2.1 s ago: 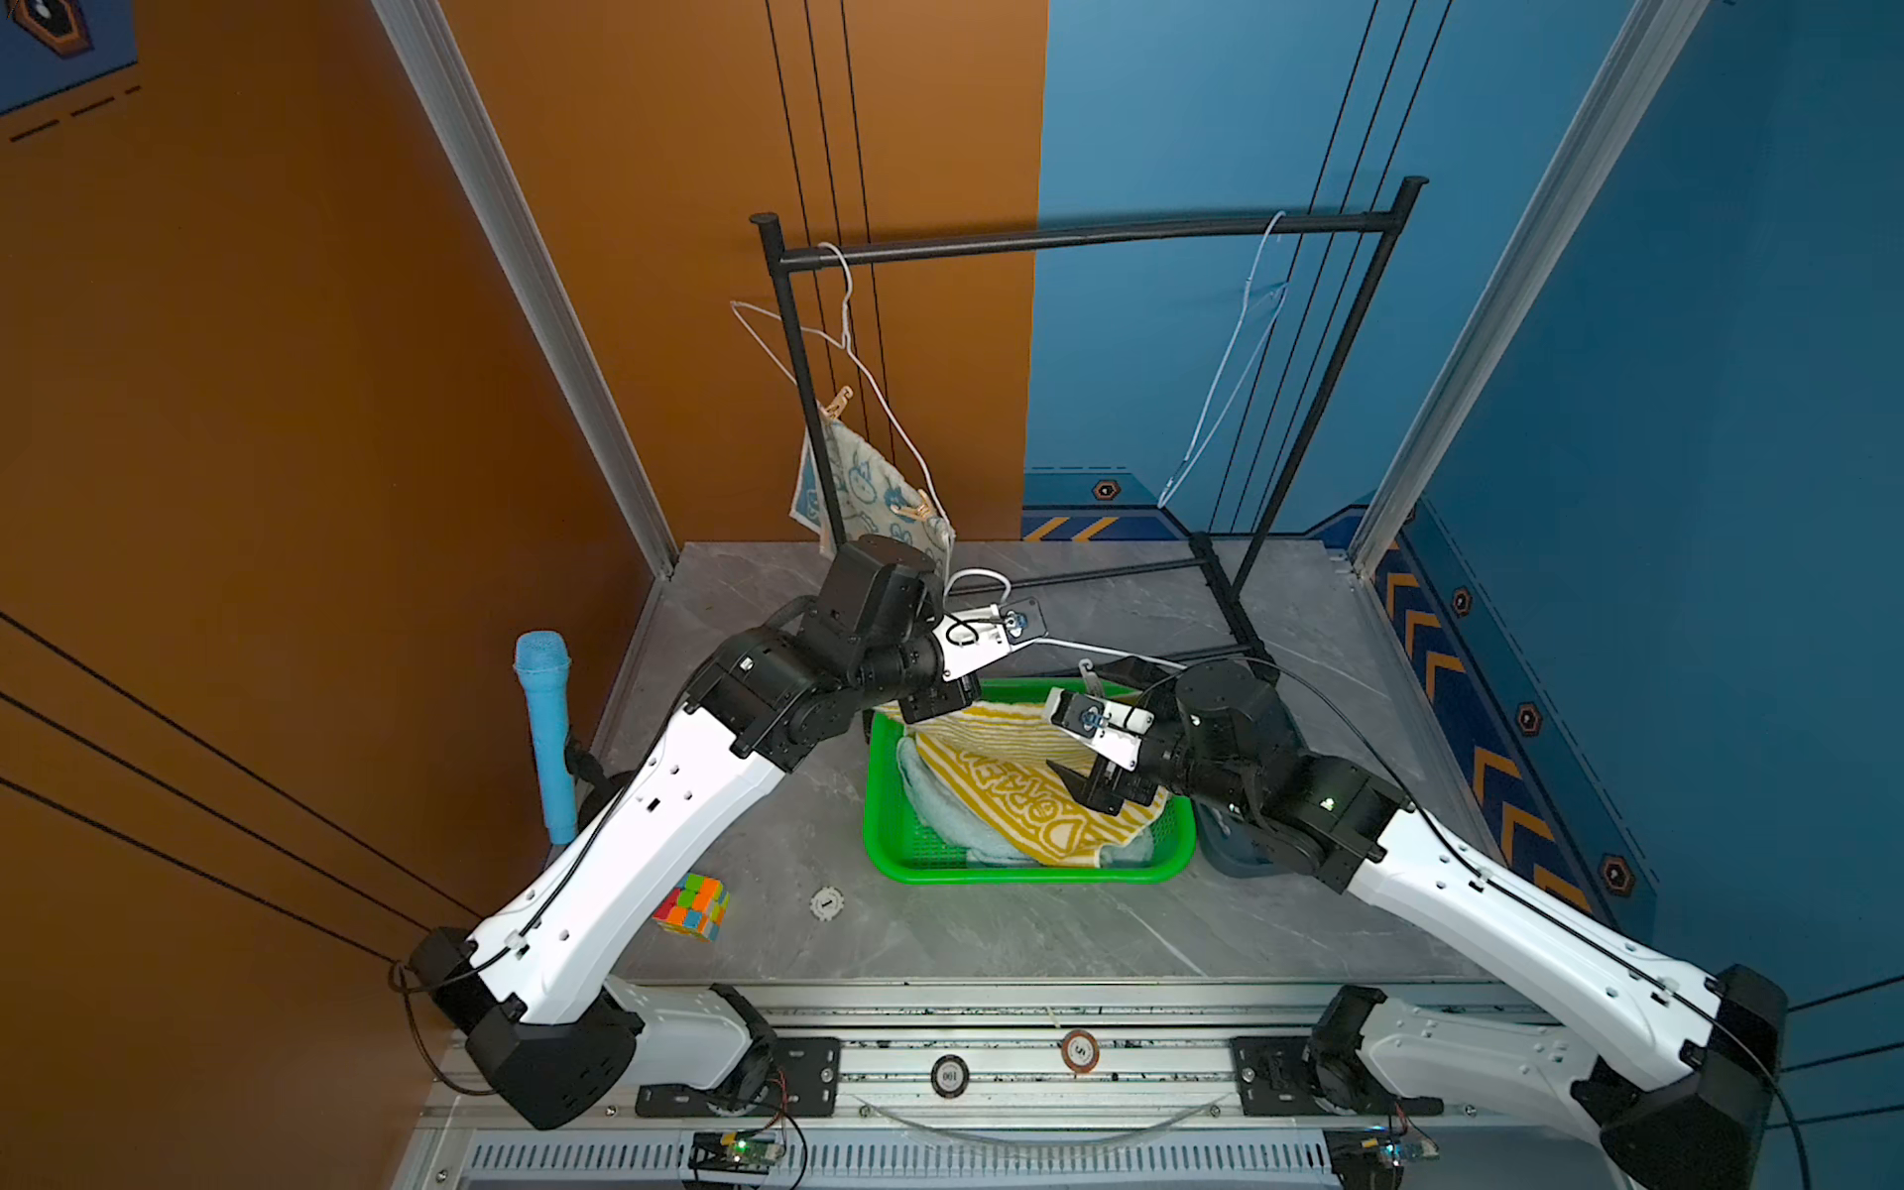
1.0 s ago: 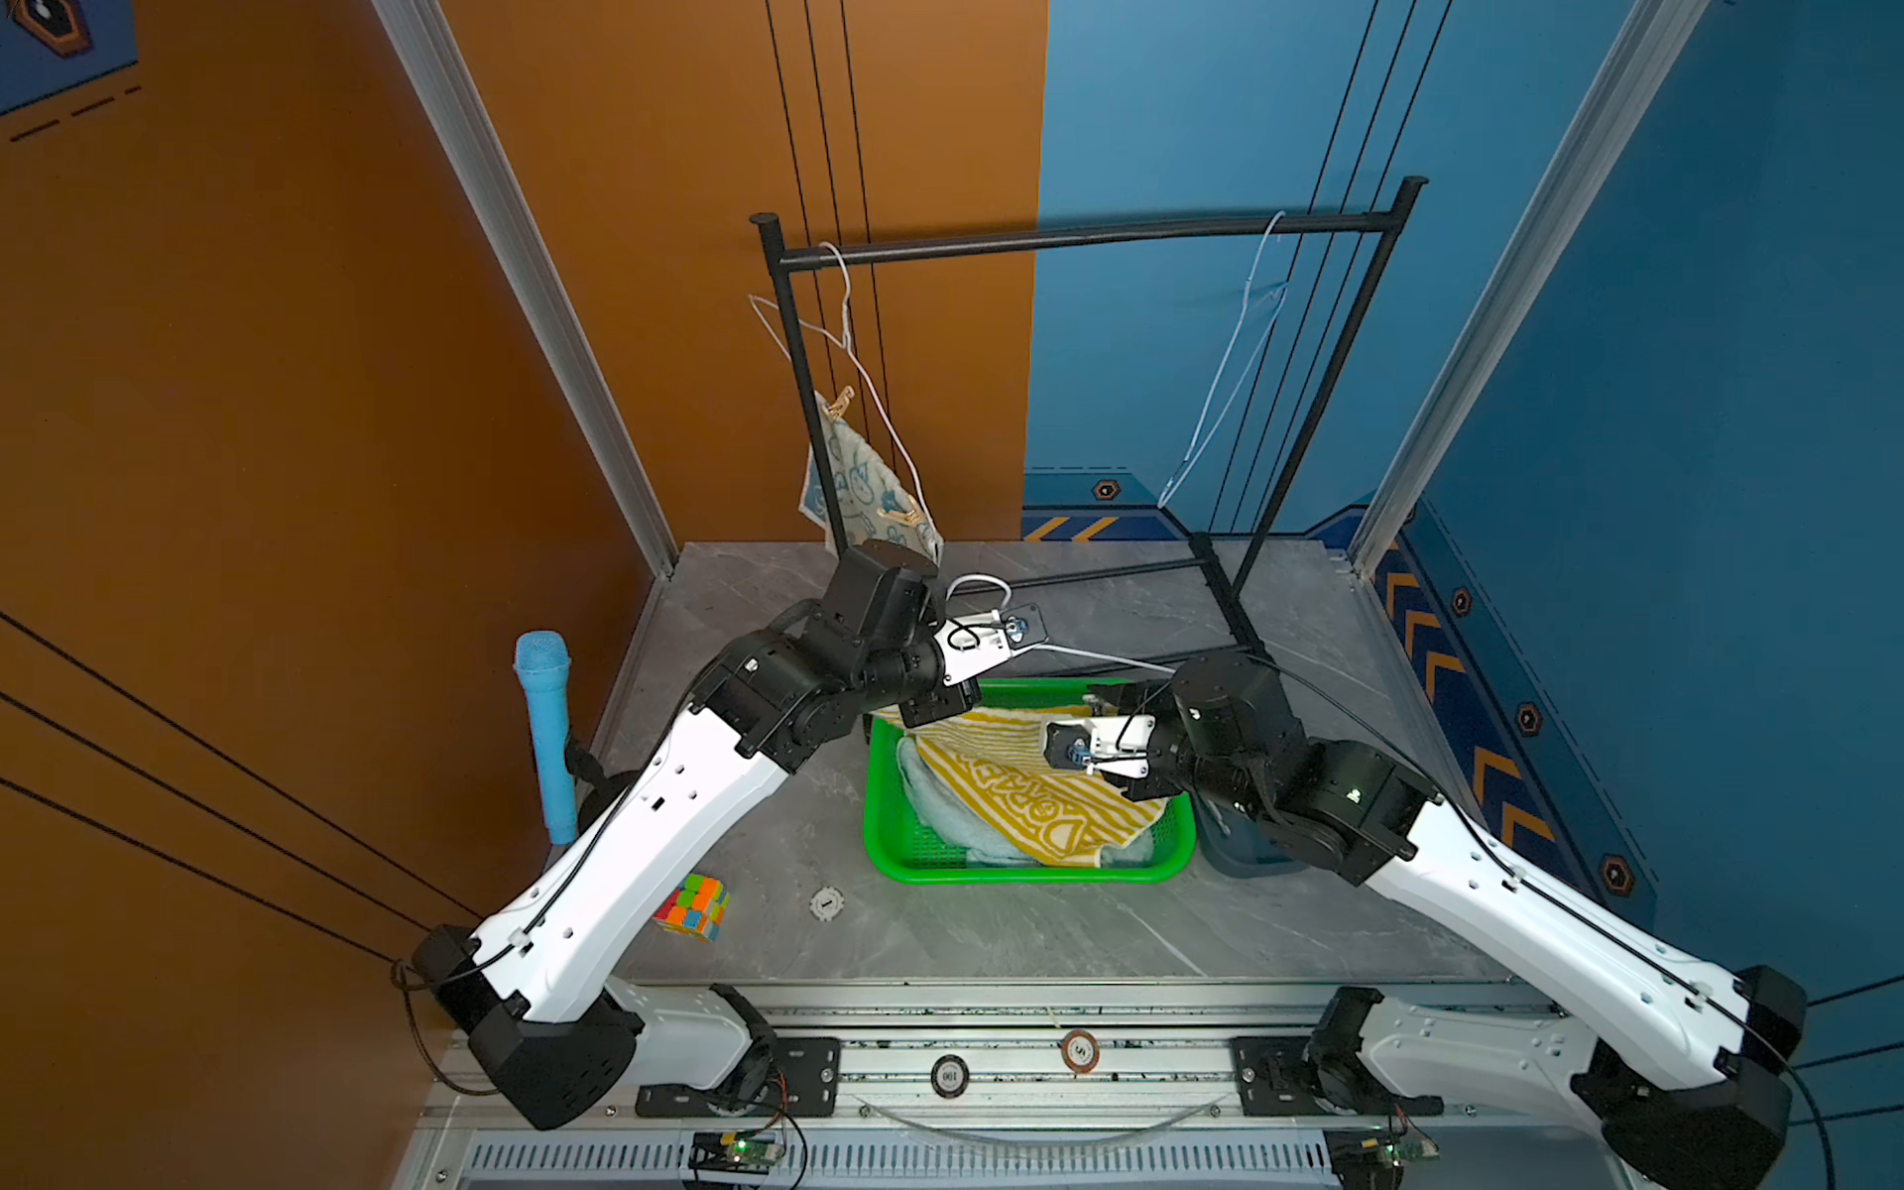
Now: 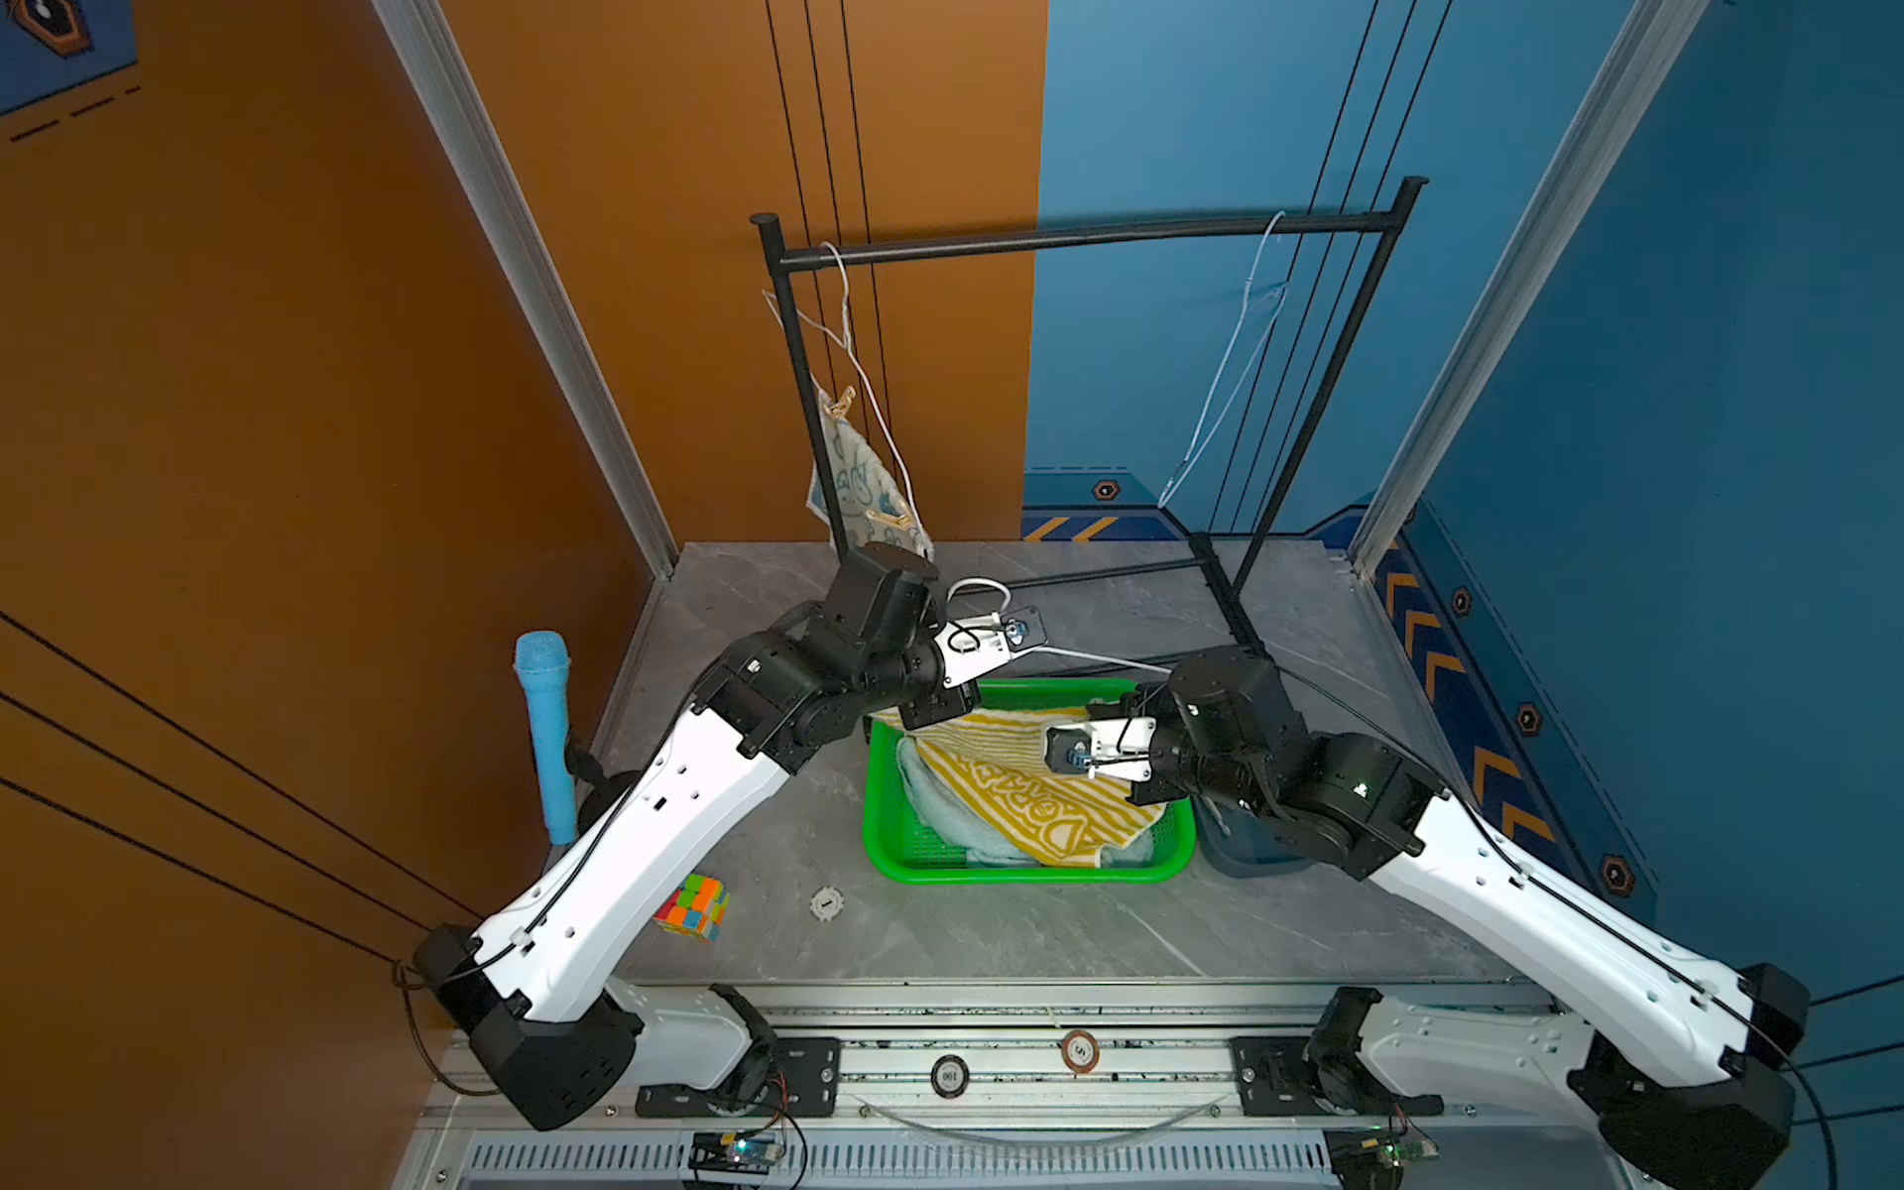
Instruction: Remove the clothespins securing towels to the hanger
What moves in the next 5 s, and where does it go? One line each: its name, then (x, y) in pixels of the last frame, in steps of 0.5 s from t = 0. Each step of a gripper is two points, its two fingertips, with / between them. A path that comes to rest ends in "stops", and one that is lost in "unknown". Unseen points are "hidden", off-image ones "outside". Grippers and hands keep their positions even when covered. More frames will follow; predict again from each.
robot's left gripper: (977, 651)/(978, 654) (962, 648)/(963, 651) (940, 644)/(941, 646) (934, 647)/(935, 649) (936, 651)/(937, 654) (945, 653)/(946, 656) (959, 655)/(960, 658) (976, 661)/(977, 664) (982, 670)/(982, 672) stops
robot's right gripper: (1091, 725)/(1092, 709) (1152, 713)/(1157, 698) (1256, 713)/(1267, 706) (1251, 765)/(1261, 763) (1236, 783)/(1269, 778) (1236, 739)/(1289, 730) (1215, 688)/(1284, 656) (1102, 724)/(1149, 644) (1041, 713)/(1057, 662) (1047, 694)/(1053, 672) (1053, 686)/(1054, 683)

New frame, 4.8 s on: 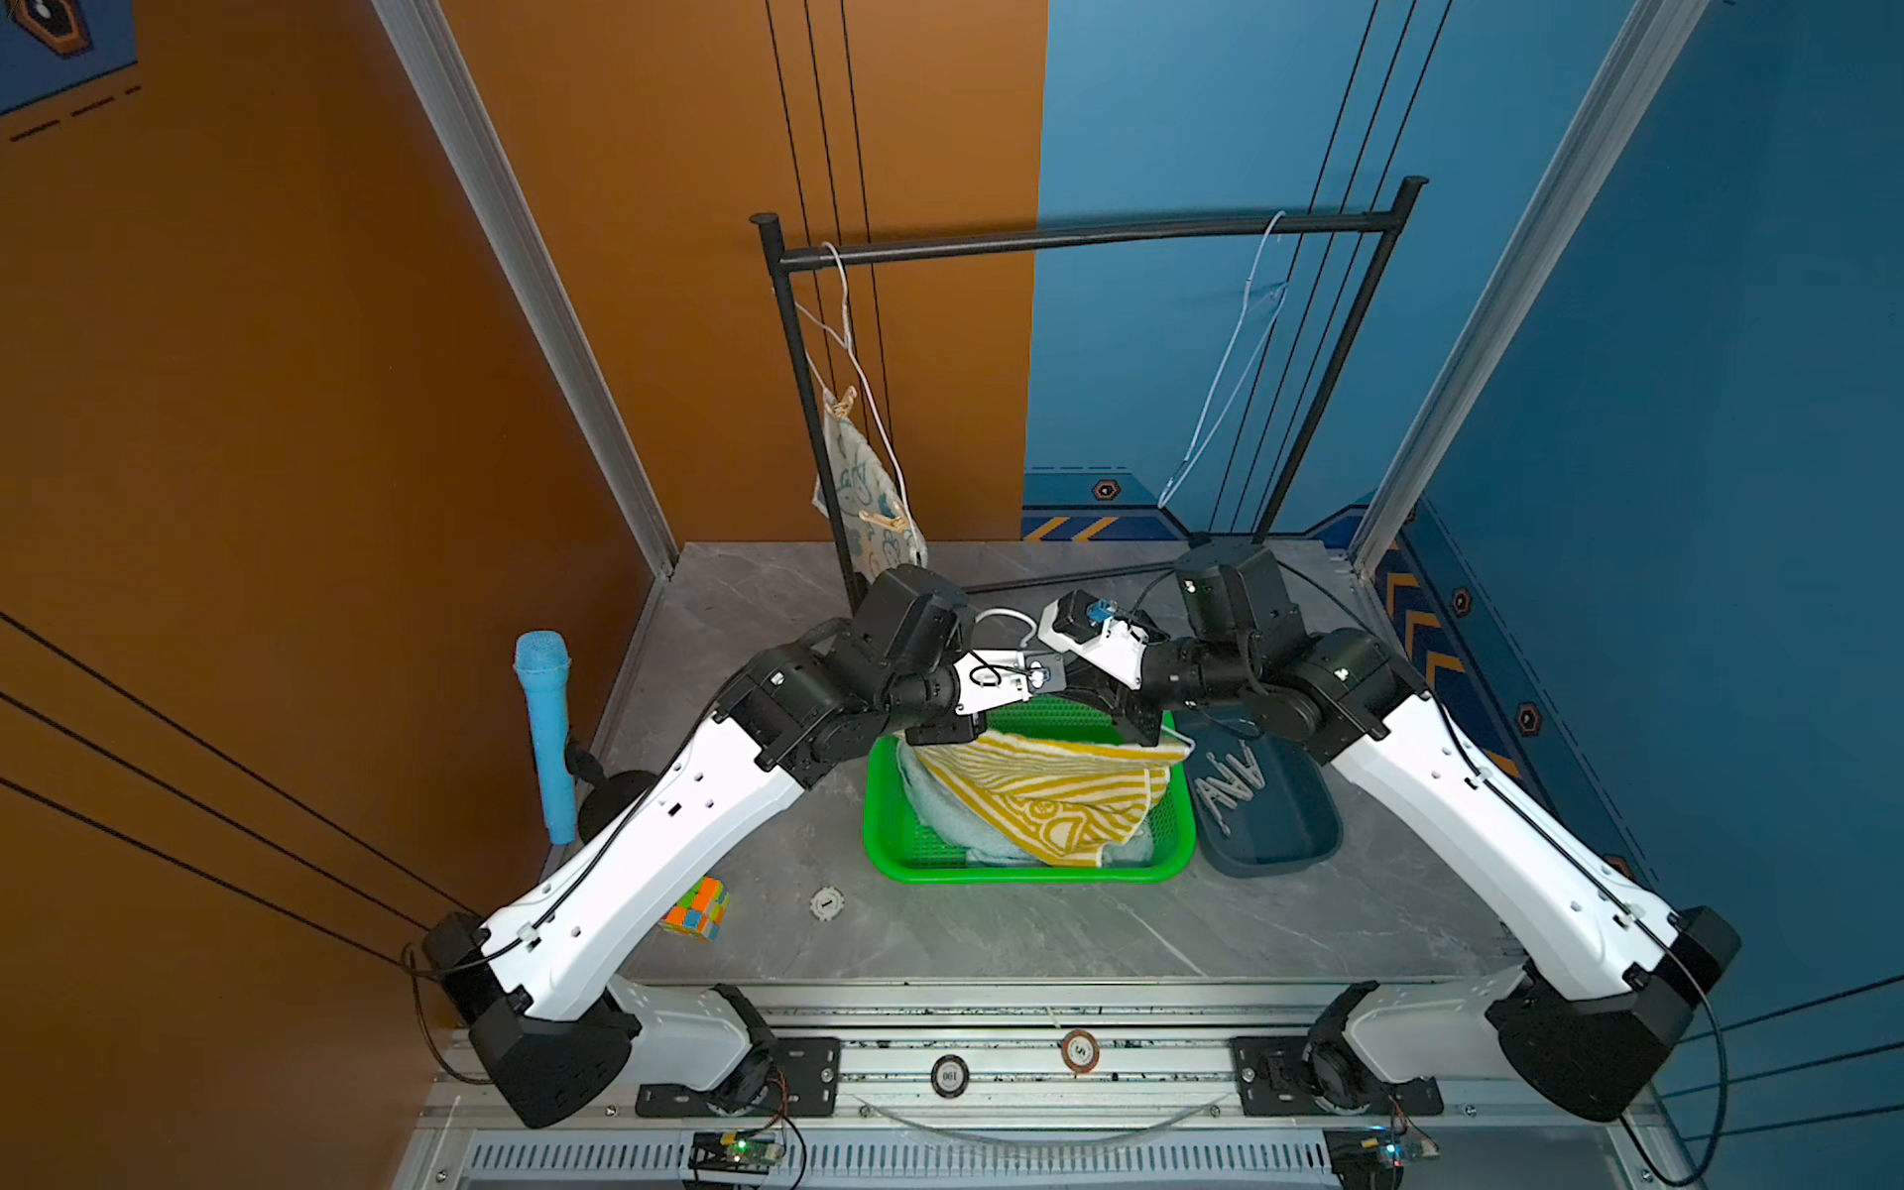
white wire hanger: (1041, 699) (1044, 702) (1023, 723) (1035, 746) (1044, 764) stops
robot's left gripper: (984, 671)/(984, 673) (952, 645)/(967, 699) (828, 606)/(864, 658) (919, 648)/(929, 708) (919, 672)/(917, 731) (938, 695)/(929, 752) (943, 713)/(935, 757) (944, 718)/(935, 758) (943, 726)/(936, 758) (940, 734)/(936, 749) (924, 719)/(922, 732)
robot's right gripper: (1051, 687)/(1052, 682) (1061, 689)/(1062, 686) (1067, 714)/(1068, 711) (1074, 756)/(1074, 753) (1075, 765)/(1075, 762) stops

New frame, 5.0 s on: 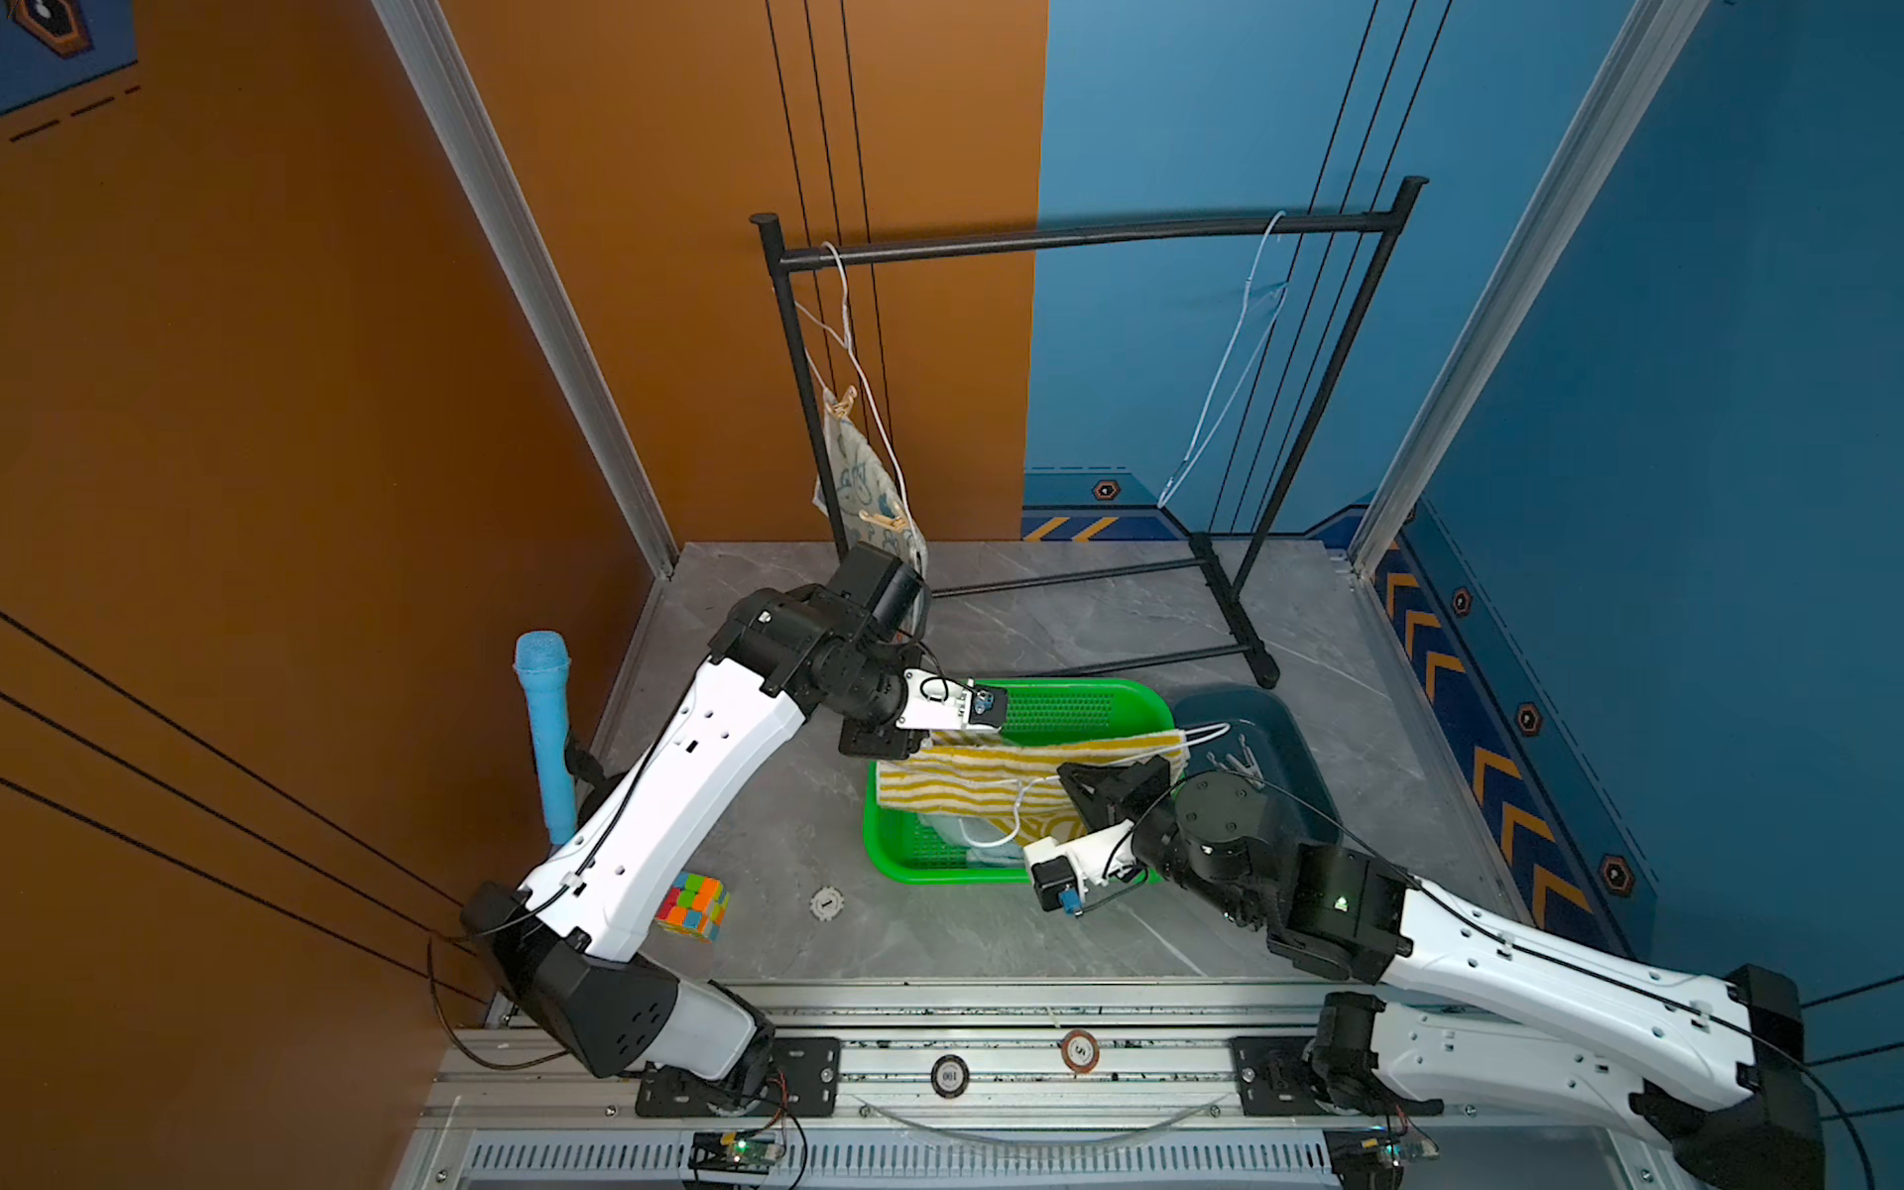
white wire hanger: (1041, 771) (1041, 785) (1041, 815) stops
white clothespin: hidden (922, 696) (922, 672) (943, 666) (961, 681) (967, 693) (972, 699) (970, 699) (964, 696) (964, 687) hidden
robot's left gripper: (924, 719)/(922, 732) (901, 691)/(905, 703) (908, 669)/(916, 678) (929, 663)/(936, 670) (943, 678)/(949, 684) (949, 687)/(954, 692) (956, 695)/(960, 700) (959, 698)/(963, 704) (957, 695)/(967, 708) (929, 667)/(965, 713) (884, 648)/(939, 698)
robot's right gripper: (1064, 770)/(1063, 768) (1054, 789)/(1052, 775) (1107, 823)/(1099, 758) (1119, 787)/(1134, 703) (1054, 779)/(1086, 691) (996, 800)/(1018, 712) (973, 745)/(988, 675) (966, 724)/(972, 692) (968, 706)/(970, 693) (984, 697)/(987, 685) (1051, 692)/(1057, 681)

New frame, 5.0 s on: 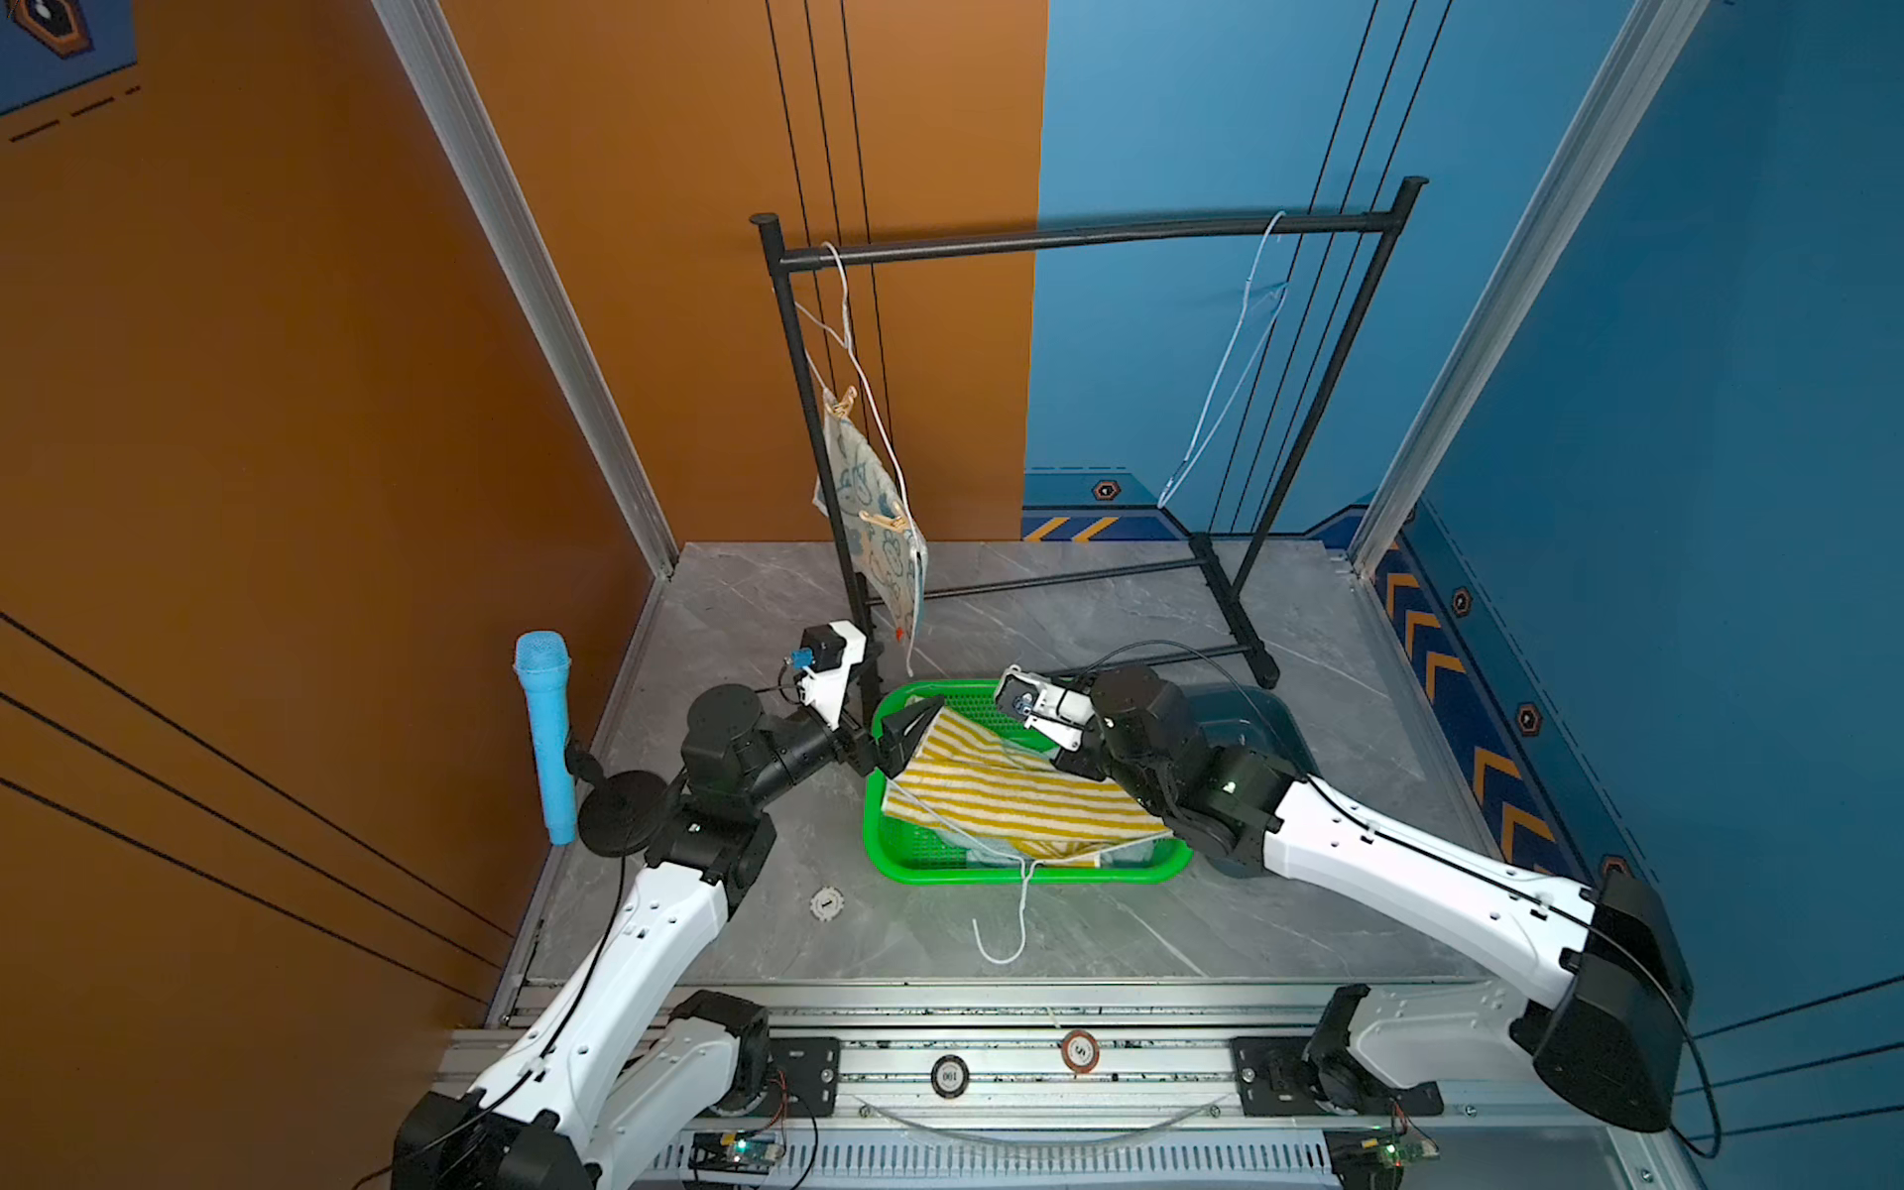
robot's right gripper: (1051, 692)/(1057, 681) (1174, 684)/(1185, 677) (1244, 734)/(1256, 730) (1238, 767)/(1249, 764) (1224, 771)/(1257, 763) (1222, 756)/(1283, 741) (1207, 742)/(1287, 708) (1157, 762)/(1220, 692) (1097, 856)/(1100, 769) (1095, 864)/(1081, 790) (1085, 840)/(1077, 791)

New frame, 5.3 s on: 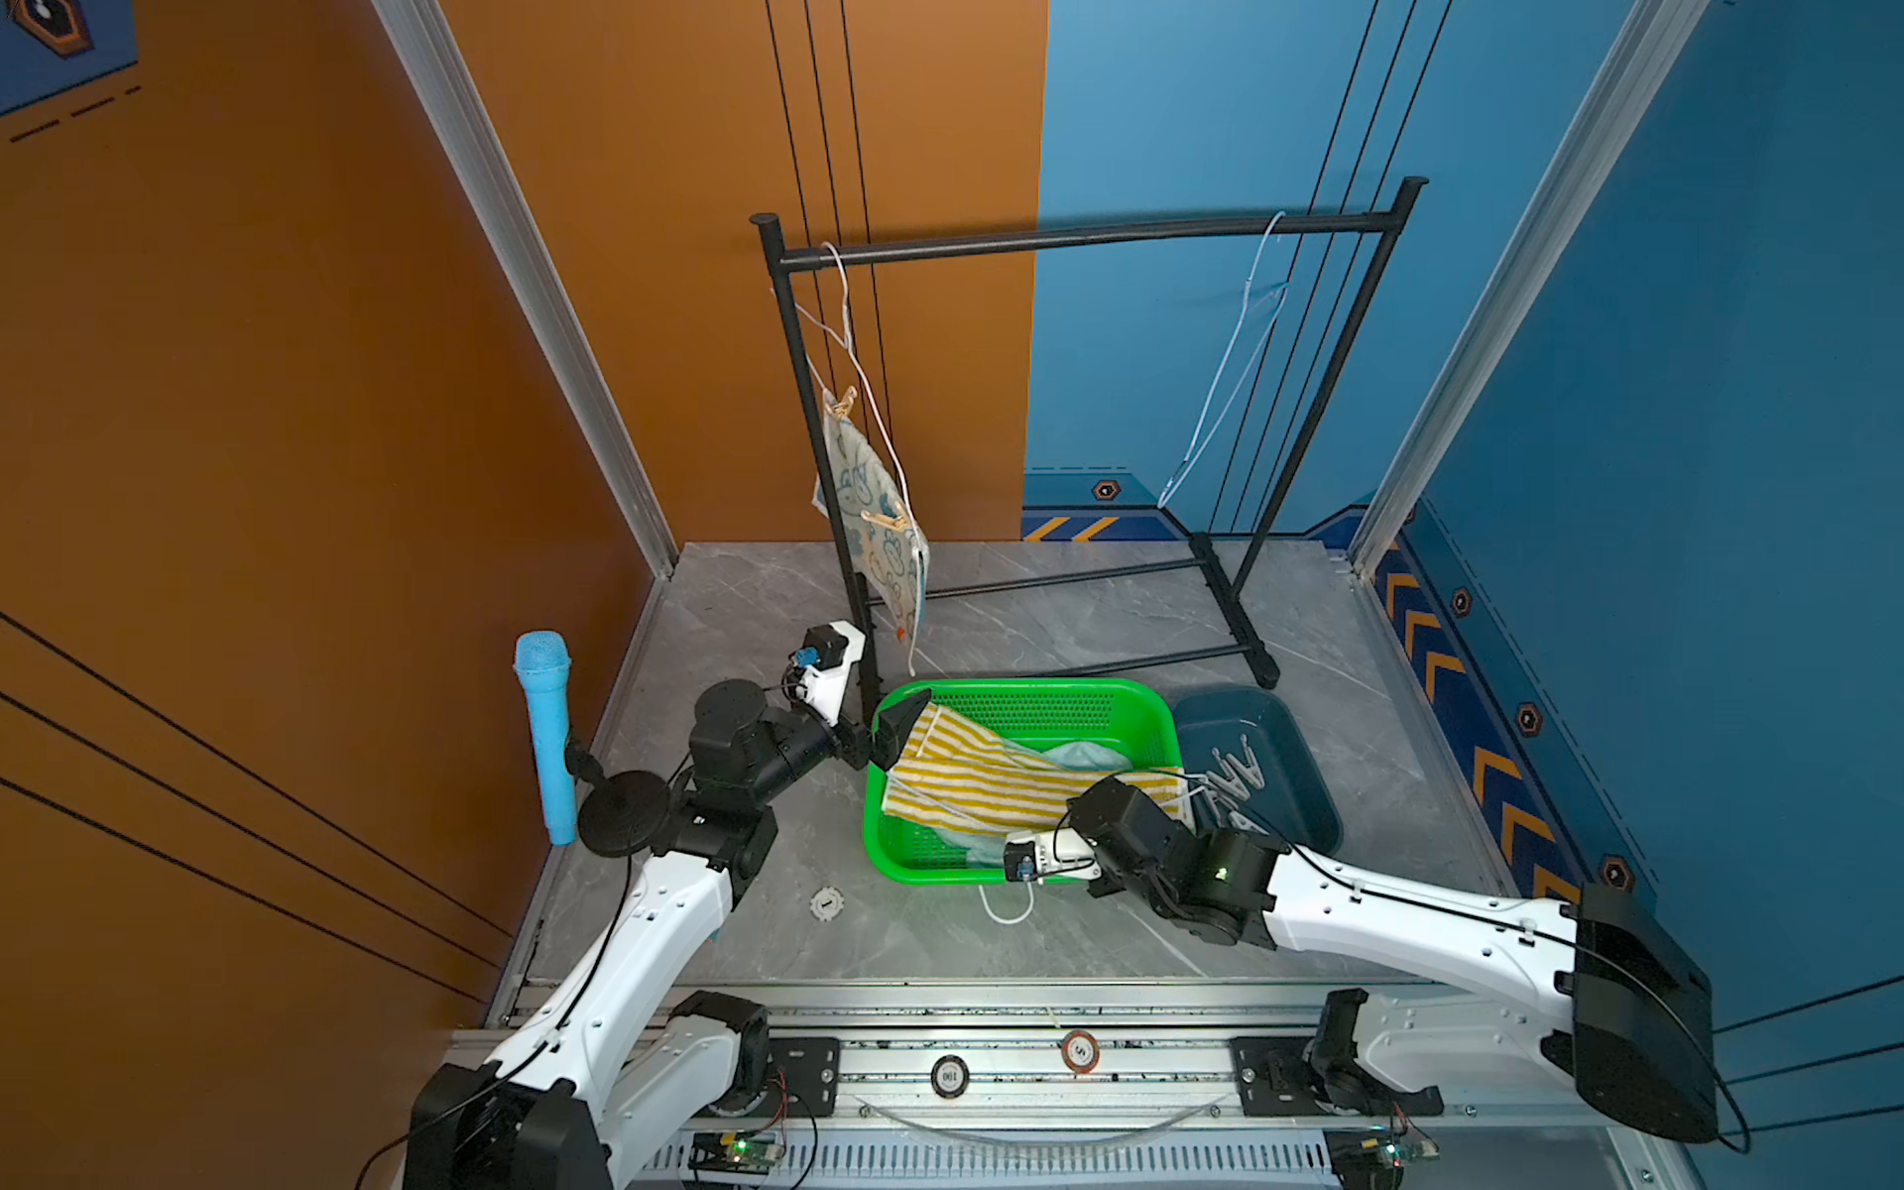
yellow striped towel: (1017, 779) (1028, 773) (1039, 767) (1047, 762) (1045, 762) (1046, 757) (1054, 758) (1047, 756) (1041, 744) stops
white wire hanger: (1047, 791) (1064, 770) (1081, 749) (1095, 731) (1097, 730) (1102, 724) (1104, 709) stops
robot's left gripper: (866, 647)/(926, 692) (846, 638)/(912, 681) (854, 665)/(912, 698) (911, 667)/(959, 698) (943, 665)/(974, 681) (961, 671)/(962, 671) (951, 659)/(952, 660) (943, 645)/(945, 647) (937, 713)/(956, 727) (909, 668)/(941, 688) (966, 586)/(988, 607)
robot's right gripper: (1075, 820)/(1073, 799) (1095, 761)/(1095, 758) (1132, 747)/(1133, 744) (1125, 767)/(1126, 765) (1125, 767)/(1126, 765) (1129, 764)/(1130, 762) (1147, 728)/(1149, 726) (1148, 719)/(1150, 717) (1148, 729)/(1150, 727) (1138, 737)/(1140, 735) (1129, 747)/(1130, 745)

